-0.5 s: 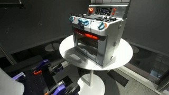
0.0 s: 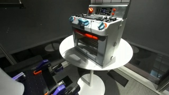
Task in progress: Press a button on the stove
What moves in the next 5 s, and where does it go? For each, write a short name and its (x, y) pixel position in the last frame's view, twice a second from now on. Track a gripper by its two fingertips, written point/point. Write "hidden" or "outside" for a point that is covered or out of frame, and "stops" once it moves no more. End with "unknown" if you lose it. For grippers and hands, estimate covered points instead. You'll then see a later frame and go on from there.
black robot gripper: outside outside outside outside outside (109, 3)/(113, 3) (110, 5)/(114, 5) (111, 7)/(115, 7) (112, 8)/(116, 10) (112, 10)/(116, 12) (113, 10)/(117, 12)

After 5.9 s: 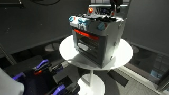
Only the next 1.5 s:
black robot gripper: (113, 10)/(118, 12) (111, 11)/(116, 13) (104, 11)/(111, 12) (96, 10)/(105, 10)

